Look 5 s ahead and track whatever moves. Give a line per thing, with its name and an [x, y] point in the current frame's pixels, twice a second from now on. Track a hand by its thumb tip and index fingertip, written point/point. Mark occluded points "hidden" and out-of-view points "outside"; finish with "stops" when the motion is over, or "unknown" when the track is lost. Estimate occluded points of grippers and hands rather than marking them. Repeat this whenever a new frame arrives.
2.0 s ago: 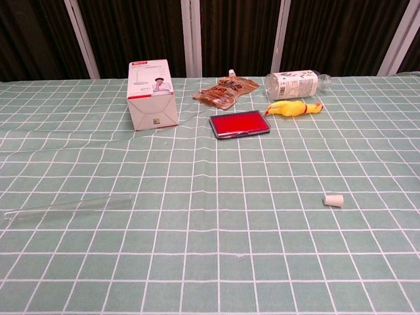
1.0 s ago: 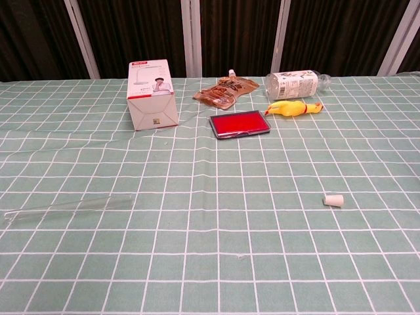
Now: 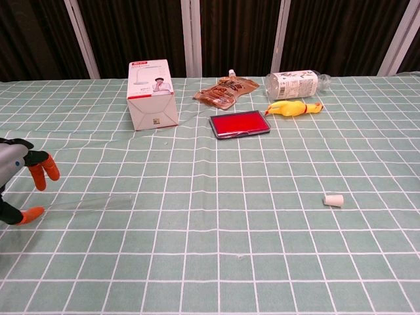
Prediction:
clear glass test tube: [68, 207] [68, 207] [69, 206] [72, 199] [81, 178] [96, 143] [107, 117] [107, 99] [107, 90] stops
left robot hand: [43, 210]/[41, 188] [52, 218]/[48, 199] [56, 220]/[49, 207] [61, 212]/[50, 206] [68, 190]/[59, 184] [81, 153]/[77, 145] [89, 126]/[88, 119] [89, 110]/[89, 103] [88, 101]/[90, 96] stops
right robot hand: outside outside outside outside outside outside outside [362, 197]/[352, 176] [354, 205]/[345, 185] [347, 211]/[340, 193] [343, 209]/[338, 193]

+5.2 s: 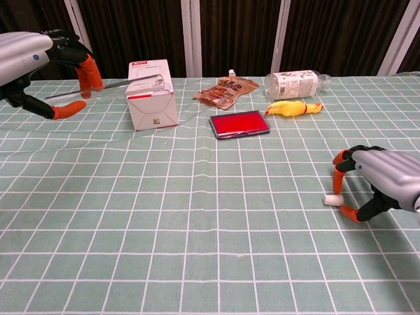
clear glass test tube: [104, 93] [104, 91] [155, 107] [186, 107] [188, 105] [189, 103] [194, 105] [196, 107] [200, 109] [203, 109] [206, 110]
small white stopper: [333, 200] [337, 198] [334, 127] [320, 68] [300, 56] [281, 64] [272, 67] [270, 69] [269, 73] [267, 75] [266, 77]
left robot hand: [85, 103]/[86, 98] [85, 102]/[86, 97] [136, 118]/[135, 115] [171, 120]/[168, 118] [175, 119]/[171, 117] [176, 118]/[171, 116] [180, 120]/[176, 118] [182, 121]/[177, 120] [186, 123]/[181, 122] [189, 124]/[184, 123] [192, 125]/[186, 124]
right robot hand: [341, 208]/[337, 193] [345, 206]/[342, 192] [341, 135]/[339, 121] [329, 75]/[324, 59] [310, 61]/[303, 46] [292, 69]/[284, 55] [283, 72]/[276, 58] [280, 74]/[273, 60] [279, 79]/[272, 64] [277, 81]/[271, 66] [277, 82]/[270, 68]

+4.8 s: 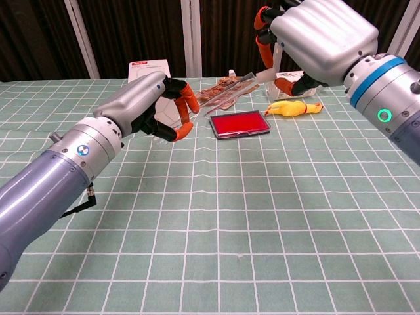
clear glass test tube: [205, 110] [207, 112] [209, 112] [210, 110] [213, 110] [213, 110] [209, 112] [194, 138] [173, 173] [169, 179] [169, 179]
small white stopper: [266, 76] [266, 78] [266, 79] [264, 81] [266, 81] [267, 82] [264, 85] [249, 125] [227, 170] [223, 179] [223, 179]
left robot hand: [191, 125]/[186, 123] [193, 127]/[187, 125] [195, 128]/[188, 126] [198, 123]/[191, 122] [200, 124]/[194, 123] [201, 123]/[194, 122] [197, 125]/[190, 123] [179, 148]/[174, 145] [160, 179]/[156, 172] [144, 181]/[152, 149] [127, 173]/[150, 106]
right robot hand: [276, 81]/[270, 67] [277, 83]/[270, 69] [276, 83]/[268, 70] [273, 87]/[266, 72] [275, 86]/[268, 72] [276, 89]/[263, 64] [285, 92]/[251, 25] [311, 84]/[282, 15] [321, 74]/[294, 2] [339, 77]/[313, 3] [356, 84]/[331, 7]

